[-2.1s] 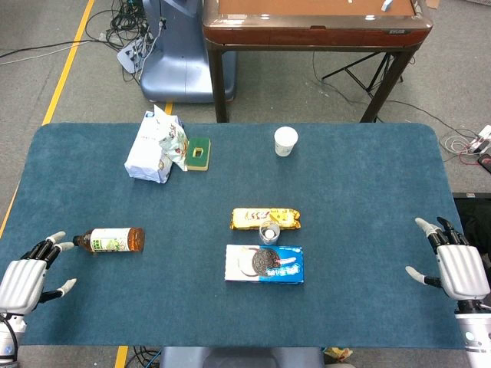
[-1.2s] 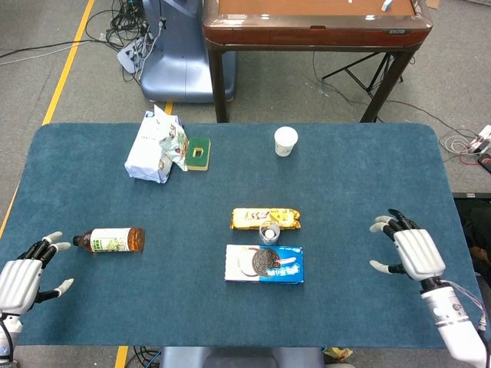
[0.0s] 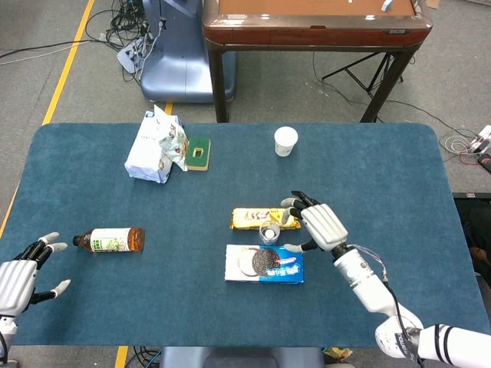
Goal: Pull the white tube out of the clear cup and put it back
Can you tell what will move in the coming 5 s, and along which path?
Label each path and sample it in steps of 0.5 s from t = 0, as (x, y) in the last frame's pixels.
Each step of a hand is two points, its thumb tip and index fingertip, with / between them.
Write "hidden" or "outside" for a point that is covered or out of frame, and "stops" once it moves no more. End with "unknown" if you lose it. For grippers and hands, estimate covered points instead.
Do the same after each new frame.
clear test tube with white cap: (269, 235) (269, 235) (269, 235) (269, 235) (272, 233) (274, 230) (279, 223) (283, 219) (289, 216) (305, 213) (336, 211)
right robot hand: (285, 246)/(283, 222) (275, 245)/(273, 224) (266, 241)/(267, 226) (264, 240)/(266, 228) (267, 238)/(270, 227) (269, 235)/(273, 224) (274, 228)/(280, 216) (279, 225)/(286, 214) (286, 222)/(292, 212) (301, 218)/(305, 209) (328, 215)/(335, 206)

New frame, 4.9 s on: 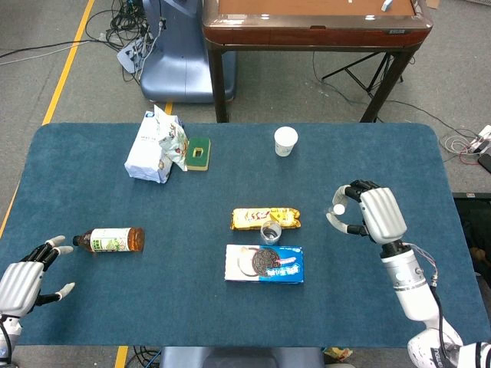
clear test tube with white cap: (336, 210) (336, 217) (338, 221) (330, 225) (331, 227) (333, 222) (337, 219) (329, 220) (331, 221) (301, 220) (284, 220)
right robot hand: (328, 215)/(335, 205) (331, 219)/(338, 210) (332, 224)/(338, 215) (326, 225)/(333, 217) (327, 228)/(332, 219) (328, 224)/(334, 216) (331, 222)/(337, 214) (325, 221)/(331, 214) (325, 223)/(331, 215) (297, 222)/(303, 214) (281, 222)/(285, 213)

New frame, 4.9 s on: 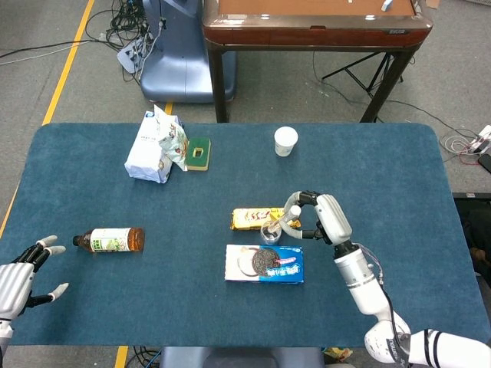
clear test tube with white cap: (285, 219) (282, 223) (283, 226) (281, 229) (280, 230) (279, 231) stops
right robot hand: (282, 222)/(286, 213) (277, 225)/(282, 215) (278, 228)/(283, 219) (276, 232)/(281, 222) (275, 233)/(280, 222) (274, 234)/(278, 222) (274, 234)/(279, 223) (275, 237)/(280, 223) (283, 235)/(289, 221) (335, 243)/(340, 229) (388, 257)/(396, 244)

